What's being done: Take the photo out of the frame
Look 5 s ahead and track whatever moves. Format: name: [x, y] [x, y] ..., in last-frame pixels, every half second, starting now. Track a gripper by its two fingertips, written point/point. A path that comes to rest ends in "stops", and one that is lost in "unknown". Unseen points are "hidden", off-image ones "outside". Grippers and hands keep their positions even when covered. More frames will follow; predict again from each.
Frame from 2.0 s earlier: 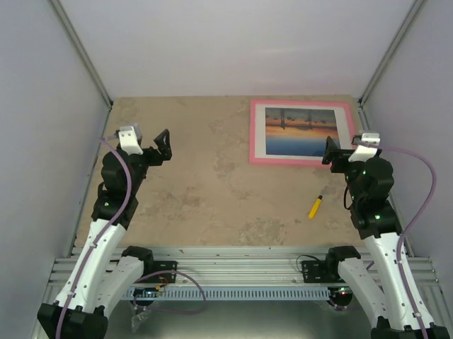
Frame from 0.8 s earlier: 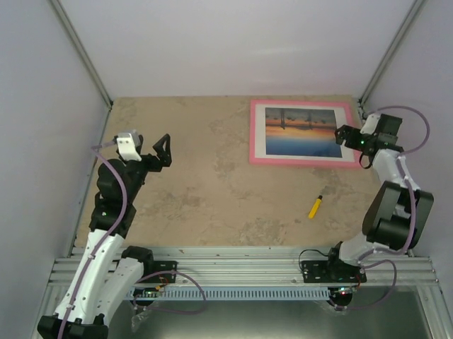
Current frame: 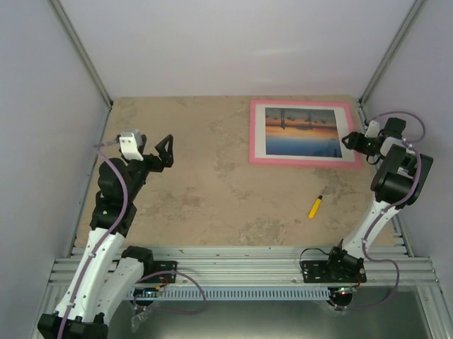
pink picture frame: [303, 132] [303, 132] [303, 132] [297, 132] [280, 134] [263, 135] [240, 142] [226, 151] stops
robot's left gripper: [146, 136]/[172, 136] [149, 137]/[174, 137] [151, 137]/[176, 138] [154, 138]/[179, 138] [162, 143]/[185, 141] [165, 156]/[186, 148] [164, 167]/[184, 157] [164, 173]/[184, 165] [158, 174]/[181, 167] [153, 167]/[177, 160] [163, 170]/[177, 166]
robot's right gripper: [343, 140]/[355, 145] [342, 141]/[352, 144] [351, 134]/[363, 137] [348, 143]/[356, 145] [339, 142]/[343, 144] [312, 142]/[316, 143] [282, 148]/[287, 149] [275, 156]/[280, 157] [273, 153]/[285, 154] [267, 157]/[282, 154] [256, 166]/[270, 160]

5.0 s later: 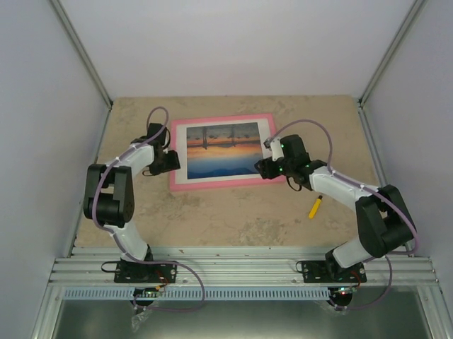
pink picture frame: [226, 151] [226, 151] [225, 151] [225, 151] [225, 151] [226, 150] [229, 149] [229, 144] [234, 128] [243, 120] [250, 119]
robot's left gripper: [164, 170]/[177, 166] [171, 173]/[177, 171] [173, 173]/[177, 172] [170, 172]/[175, 171] [170, 170]/[174, 169] [170, 171]/[175, 170] [171, 166]/[177, 164] [145, 140]/[162, 129] [123, 128]/[146, 114] [140, 129]/[161, 117] [155, 144]/[174, 132]
robot's right gripper: [255, 166]/[270, 160] [245, 175]/[262, 163] [236, 186]/[252, 166] [230, 198]/[239, 174] [226, 189]/[231, 169] [225, 180]/[227, 168] [228, 171]/[228, 167] [229, 163]/[230, 159] [234, 136]/[238, 132] [262, 115]/[268, 112] [271, 117]/[275, 116]

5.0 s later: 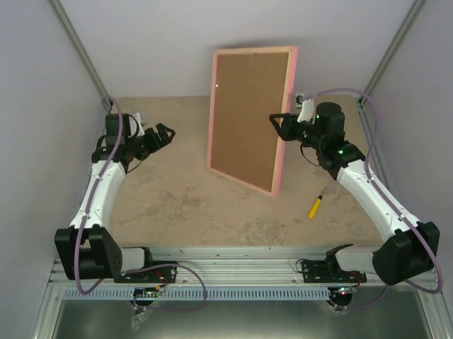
pink picture frame: [250, 119] [235, 138] [229, 159] [227, 161] [227, 163] stops
yellow screwdriver: [317, 203] [317, 203] [317, 203] [317, 203] [317, 203] [317, 203] [317, 203] [317, 203] [317, 203] [316, 203] [305, 190]
robot's left gripper: [156, 145]/[174, 132] [164, 171]/[182, 159] [170, 181]/[186, 173] [174, 182]/[185, 176] [176, 182]/[185, 177] [174, 179]/[188, 172] [160, 163]/[179, 156] [135, 157]/[158, 146] [128, 155]/[151, 142] [138, 152]/[160, 141] [153, 155]/[172, 144]
robot's right gripper: [271, 117]/[275, 117] [263, 128]/[265, 129] [259, 147]/[261, 149] [255, 148]/[257, 151] [258, 150]/[267, 154] [275, 139]/[295, 141] [297, 153]/[318, 157] [301, 186]/[323, 196] [299, 202]/[319, 212] [309, 207]/[318, 212] [304, 199]/[308, 201]

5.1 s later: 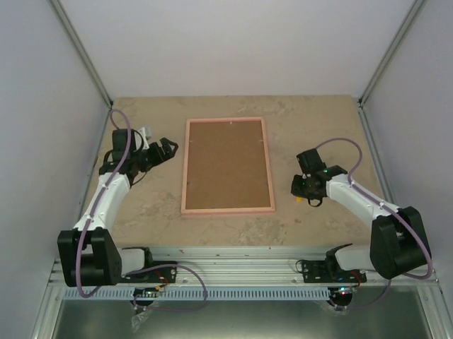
yellow screwdriver: [302, 186] [263, 168] [233, 172] [221, 174] [221, 174] [222, 174] [220, 170] [220, 166] stops
robot's left gripper: [159, 156]/[177, 146] [191, 159]/[207, 150] [207, 158]/[217, 150] [211, 154]/[215, 149] [212, 150]/[213, 148] [212, 149]/[212, 149] [205, 147]/[205, 147] [202, 149]/[202, 149] stops
robot's right gripper: [298, 191]/[301, 192] [262, 175]/[266, 175] [233, 180]/[236, 178] [220, 181]/[221, 179] [223, 181]/[224, 180] [222, 183]/[224, 181] [222, 177]/[229, 164] [216, 176]/[226, 155] [216, 168]/[224, 154] [216, 168]/[221, 160] [218, 165]/[220, 162]

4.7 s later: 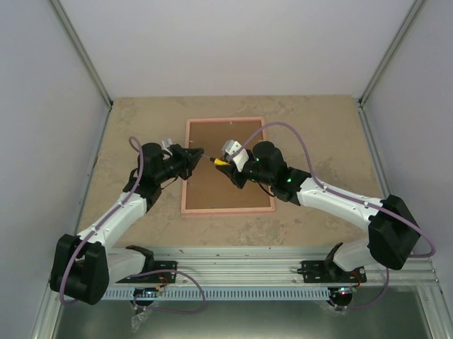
pink picture frame: [227, 165] [227, 165] [227, 165] [227, 165] [229, 165] [231, 165] [233, 166] stops
yellow screwdriver: [221, 162] [220, 162] [222, 166] [223, 172] [221, 175] [220, 179] [217, 184] [215, 190] [213, 190] stops
robot's left gripper: [203, 150]/[203, 150] [203, 154]/[203, 151] [188, 163]/[193, 151] [175, 164]/[188, 156] [179, 170]/[188, 167] [189, 171]/[193, 170] [193, 175]/[196, 174] stops
robot's right gripper: [217, 167]/[221, 160] [217, 166]/[220, 163] [223, 170]/[225, 166] [224, 175]/[226, 172] [224, 178]/[226, 175] [222, 182]/[224, 179] [219, 194]/[220, 190] [216, 196]/[218, 193] [214, 194]/[216, 191] [213, 193]/[215, 190] [213, 188]/[215, 186]

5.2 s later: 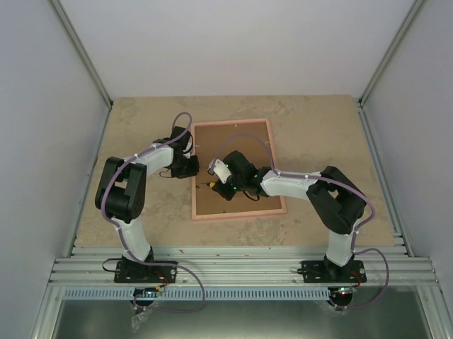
pink picture frame: [236, 168] [236, 168] [236, 168] [235, 168] [235, 169] [235, 169] [235, 169] [238, 176] [240, 187] stops
yellow screwdriver: [212, 185] [212, 190] [212, 190] [211, 189] [209, 190] [211, 188] [215, 186] [226, 176] [230, 169] [224, 166] [220, 165]
robot's left gripper: [193, 175]/[196, 174] [193, 175]/[196, 174] [193, 175]/[196, 174] [193, 175]/[196, 174] [192, 175]/[195, 174] [193, 175]/[196, 174] [193, 175]/[196, 174] [196, 182]/[199, 181] [195, 193]/[201, 192] [193, 176]/[204, 173] [196, 175]/[200, 175]
robot's right gripper: [213, 188]/[215, 186] [213, 194]/[215, 191] [213, 193]/[215, 191] [212, 193]/[214, 191] [211, 194]/[213, 191] [212, 191]/[214, 188] [217, 189]/[219, 186] [229, 178]/[232, 176] [231, 173]/[234, 171] [225, 169]/[228, 167] [219, 169]/[222, 166]

